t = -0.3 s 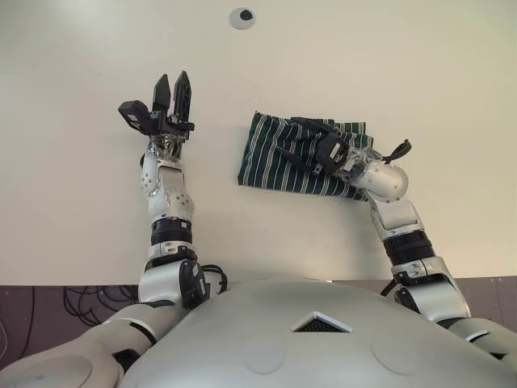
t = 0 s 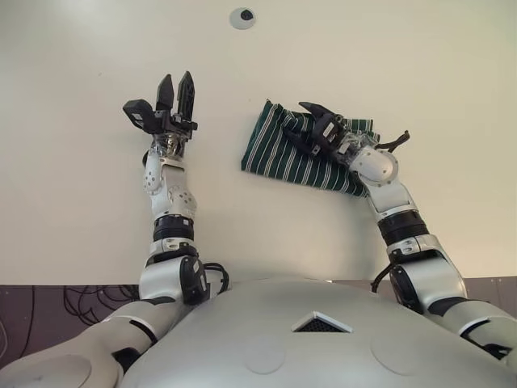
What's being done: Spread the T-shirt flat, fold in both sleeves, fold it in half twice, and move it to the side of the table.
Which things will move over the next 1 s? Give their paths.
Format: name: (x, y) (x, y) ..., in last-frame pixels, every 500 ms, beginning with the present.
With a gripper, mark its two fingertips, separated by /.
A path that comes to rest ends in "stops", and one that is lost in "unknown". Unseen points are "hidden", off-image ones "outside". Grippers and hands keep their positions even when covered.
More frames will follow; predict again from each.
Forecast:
green striped T-shirt: (311, 149) (401, 112) (433, 114)
left gripper: (169, 74)/(187, 70) (181, 74)/(200, 71) (158, 67)/(179, 65)
right gripper: (284, 129)/(299, 103) (395, 85)/(406, 74) outside

